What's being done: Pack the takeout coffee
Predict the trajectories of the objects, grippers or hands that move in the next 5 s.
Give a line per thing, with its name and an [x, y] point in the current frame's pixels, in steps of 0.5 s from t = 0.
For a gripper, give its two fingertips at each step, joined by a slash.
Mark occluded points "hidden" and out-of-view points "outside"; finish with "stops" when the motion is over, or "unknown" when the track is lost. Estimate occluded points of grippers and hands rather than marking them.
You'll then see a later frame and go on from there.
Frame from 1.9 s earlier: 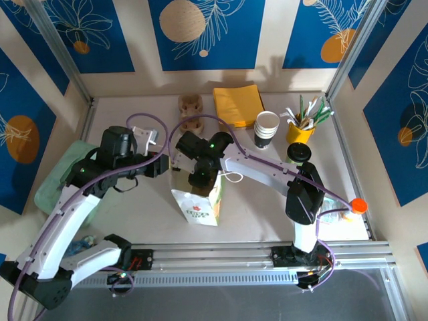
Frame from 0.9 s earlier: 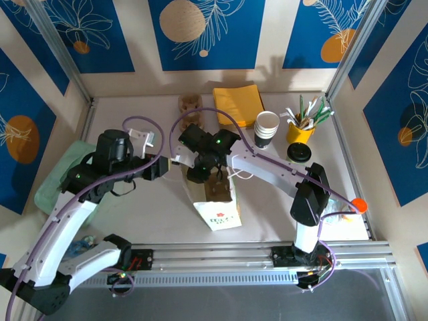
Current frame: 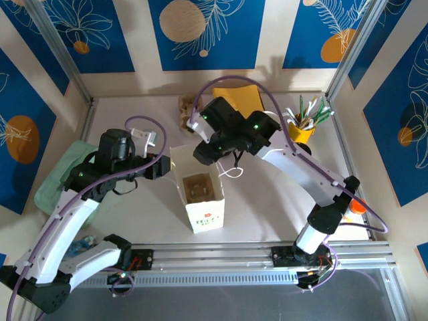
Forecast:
white paper bag: [199, 187] [199, 187] [199, 186] [204, 183] [205, 187] [207, 185] [210, 180] [216, 177] [220, 172] [225, 168] [229, 167]
brown pulp cup carrier: [201, 197] [201, 197] [201, 196] [208, 188] [206, 184] [208, 181] [211, 185] [217, 185] [222, 181] [223, 178] [226, 178]
robot's left gripper: [164, 161]/[172, 162] [161, 158]/[171, 160] [156, 156]/[167, 158] [135, 151]/[148, 152] [133, 150]/[146, 151] [133, 150]/[146, 151] [133, 150]/[146, 151] [134, 150]/[147, 151] [134, 150]/[148, 151] [134, 150]/[148, 151] [137, 148]/[151, 149]
robot's right gripper: [201, 154]/[210, 142] [211, 150]/[227, 142] [209, 153]/[213, 151] [212, 149]/[212, 149] [210, 152]/[210, 152] [211, 151]/[211, 151] [223, 146]/[223, 146] [230, 143]/[230, 143] [234, 137]/[234, 137] [238, 134]/[240, 136] [250, 134]/[261, 139]

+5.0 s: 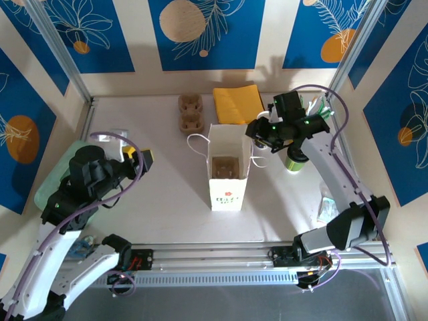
green coffee cup with black lid: [297, 157] [297, 157] [297, 157] [297, 157] [297, 157] [297, 157] [297, 157] [297, 157] [292, 161] [286, 165] [279, 151]
robot's left gripper: [137, 148]/[151, 150] [135, 143]/[156, 146] [135, 144]/[157, 147] [135, 145]/[158, 147] [136, 145]/[158, 147] [136, 145]/[159, 147] [136, 145]/[158, 147] [136, 145]/[158, 147] [136, 145]/[158, 147] [135, 145]/[158, 147] [142, 147]/[162, 150]
robot's right gripper: [250, 134]/[260, 139] [280, 135]/[298, 141] [290, 146]/[311, 152] [293, 150]/[316, 156] [289, 151]/[313, 157] [290, 148]/[312, 153] [291, 149]/[311, 154] [292, 152]/[311, 156] [291, 152]/[308, 156] [282, 157]/[299, 159] [272, 153]/[289, 152]

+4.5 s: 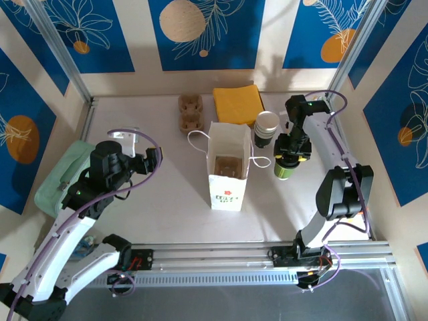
green coffee cup with black lid: [286, 165] [279, 151] [271, 138] [263, 124] [242, 137] [238, 152] [238, 162] [238, 167] [239, 172] stops
robot's left gripper: [135, 145]/[158, 147] [142, 147]/[163, 150] [164, 162]/[182, 168] [183, 172]/[199, 181] [195, 173]/[210, 184] [208, 176]/[223, 189] [210, 173]/[225, 187] [208, 173]/[222, 188] stops
robot's right gripper: [281, 157]/[298, 159] [272, 153]/[289, 152] [273, 136]/[291, 136] [264, 122]/[283, 121] [243, 136]/[262, 133] [237, 151]/[255, 147] [234, 160]/[251, 156] [233, 164]/[250, 159] [235, 172]/[251, 167] [236, 175]/[252, 170] [235, 177]/[251, 172]

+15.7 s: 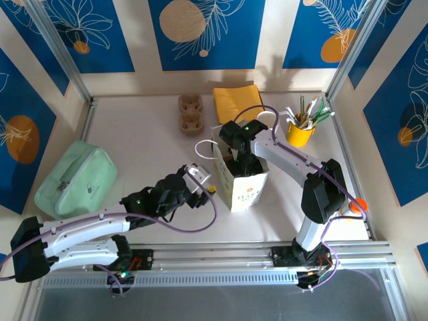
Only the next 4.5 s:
robot's right gripper: [236, 183]/[251, 179] [236, 183]/[250, 178] [236, 183]/[250, 179] [236, 183]/[250, 179] [233, 183]/[251, 177] [229, 180]/[251, 174] [228, 176]/[250, 170] [230, 173]/[248, 169] stops

